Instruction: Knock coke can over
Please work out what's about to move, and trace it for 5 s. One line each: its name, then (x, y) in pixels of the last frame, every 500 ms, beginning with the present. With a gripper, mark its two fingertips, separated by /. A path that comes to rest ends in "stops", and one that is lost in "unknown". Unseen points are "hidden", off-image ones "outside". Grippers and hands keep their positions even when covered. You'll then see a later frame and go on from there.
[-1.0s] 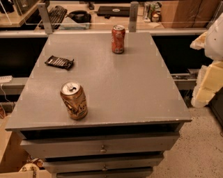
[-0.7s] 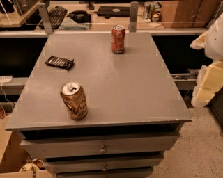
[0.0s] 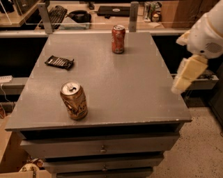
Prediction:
red coke can: (118, 39) (118, 39) (118, 39) (118, 39) (118, 39) (118, 39) (118, 38) (117, 39) (115, 41) (121, 52) (124, 61)
robot gripper: (175, 91)/(177, 42) (154, 70)/(162, 31) (139, 58)/(149, 27) (127, 50)/(138, 27) (115, 42)/(127, 27) (114, 39)/(122, 28) (113, 36)/(117, 29) (111, 36)/(113, 31) (108, 41)/(110, 33) (115, 54)/(114, 42) (118, 65)/(115, 52)

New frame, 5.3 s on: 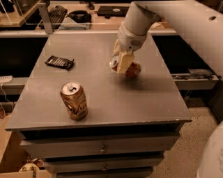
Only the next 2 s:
red coke can: (125, 67) (124, 68) (121, 78) (123, 83) (124, 83)
robot gripper: (121, 72)/(115, 58) (119, 77)/(113, 61) (123, 85)/(111, 52) (130, 85)/(113, 46) (140, 78)/(126, 38)

